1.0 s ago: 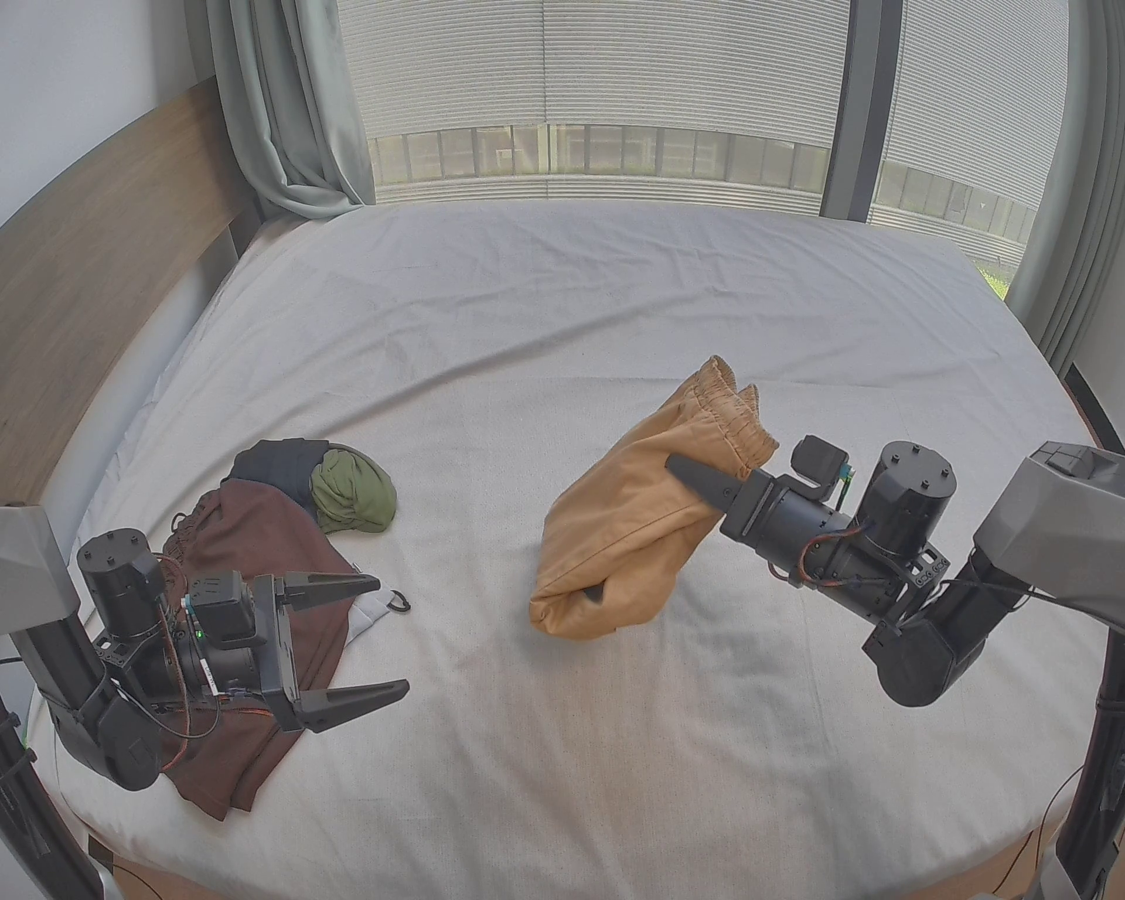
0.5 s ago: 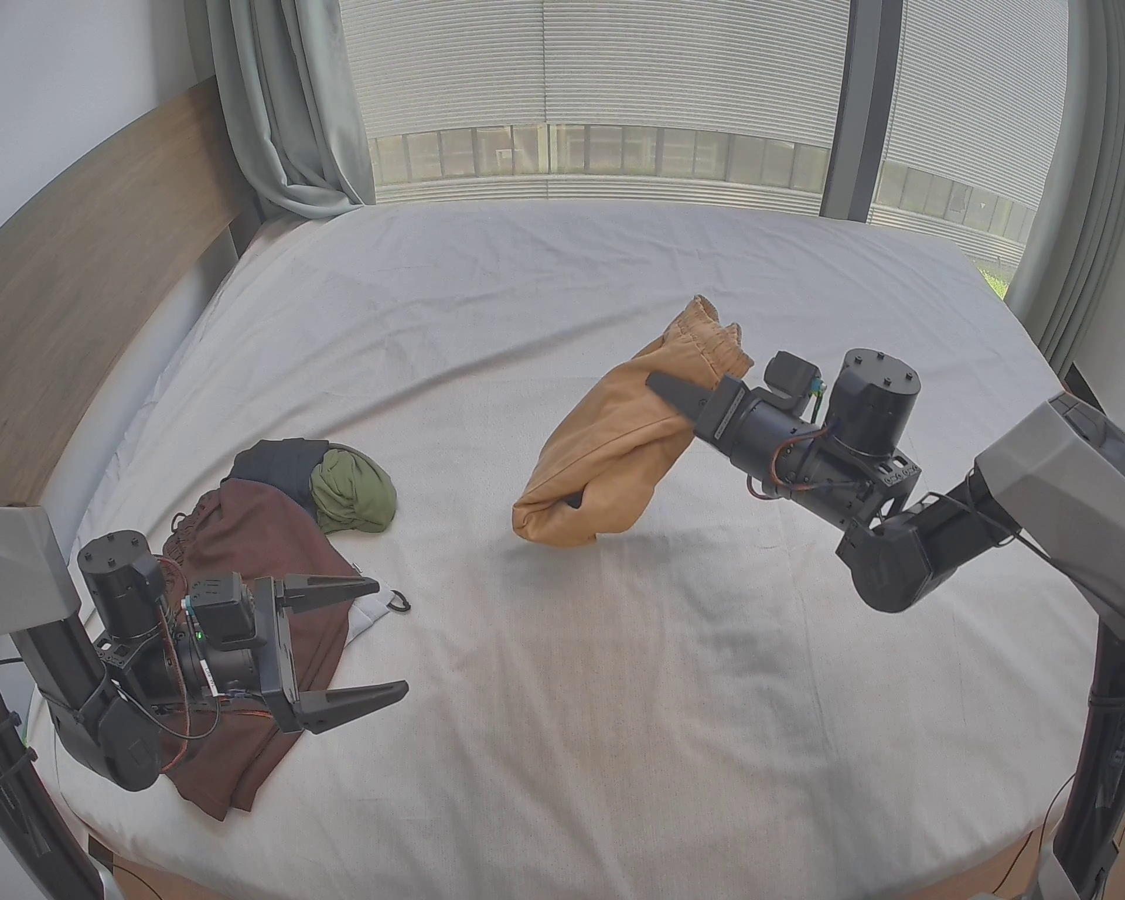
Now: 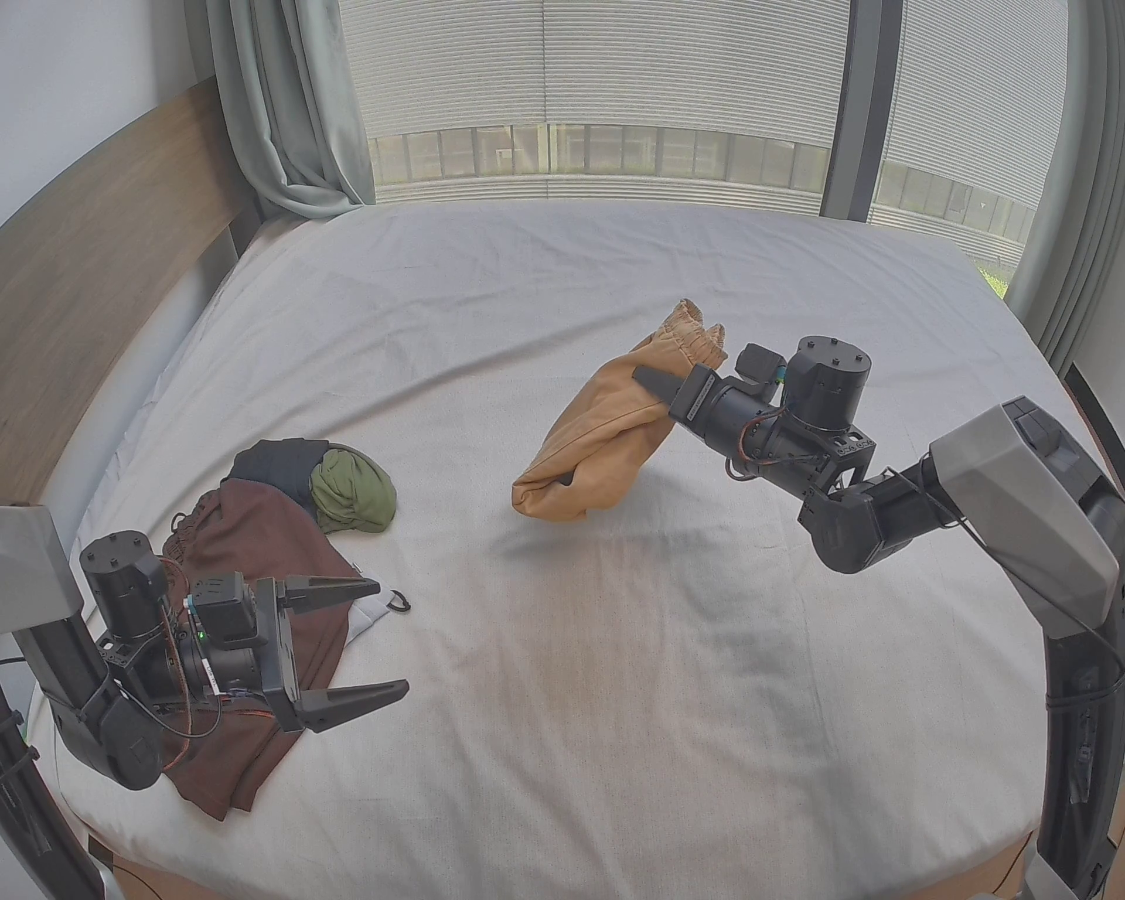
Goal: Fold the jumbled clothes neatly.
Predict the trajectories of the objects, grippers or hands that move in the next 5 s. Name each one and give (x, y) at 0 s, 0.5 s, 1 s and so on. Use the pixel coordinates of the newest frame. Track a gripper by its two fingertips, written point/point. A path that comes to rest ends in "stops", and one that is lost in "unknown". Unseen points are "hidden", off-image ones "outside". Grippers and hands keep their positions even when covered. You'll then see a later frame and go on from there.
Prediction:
tan shorts: (615, 420) (608, 425) (611, 452) (613, 478) (622, 492) (632, 497) (636, 499) stops
robot's left gripper: (376, 587)/(402, 683) (377, 592)/(404, 688) (378, 597)/(404, 691) stops
robot's right gripper: (639, 370)/(643, 374) (632, 370)/(637, 373) (629, 327)/(633, 330) (646, 447)/(650, 450) (656, 499)/(661, 502) (651, 501)/(685, 521) (633, 580)/(692, 598) (572, 494)/(633, 515) (640, 470)/(691, 496) (655, 500)/(705, 524) (701, 401)/(757, 427)

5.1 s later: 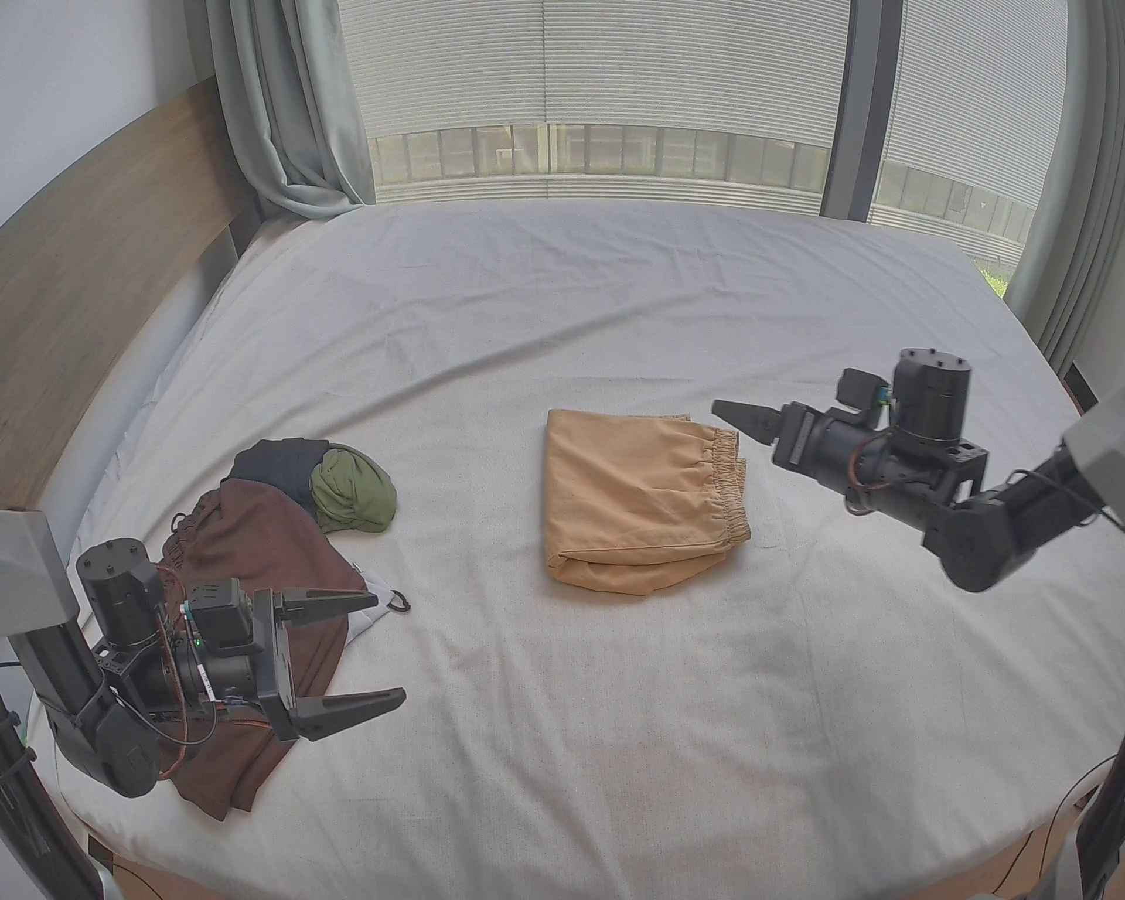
robot's left gripper: (374, 597)/(399, 692) (418, 587)/(455, 712) (312, 595)/(335, 767) (203, 690)/(216, 854) (117, 773)/outside (80, 757)/(174, 868) (37, 738)/(123, 793) (32, 741)/(110, 782) (55, 755)/(136, 804) stops
robot's right gripper: (731, 408)/(791, 427) (927, 450)/(978, 445) (1093, 541)/(1120, 509) outside (1092, 720)/outside (1083, 729)/outside (1081, 731)/outside (1080, 732)/outside (1080, 732)/outside (1097, 714)/outside (1055, 756)/(1114, 716)

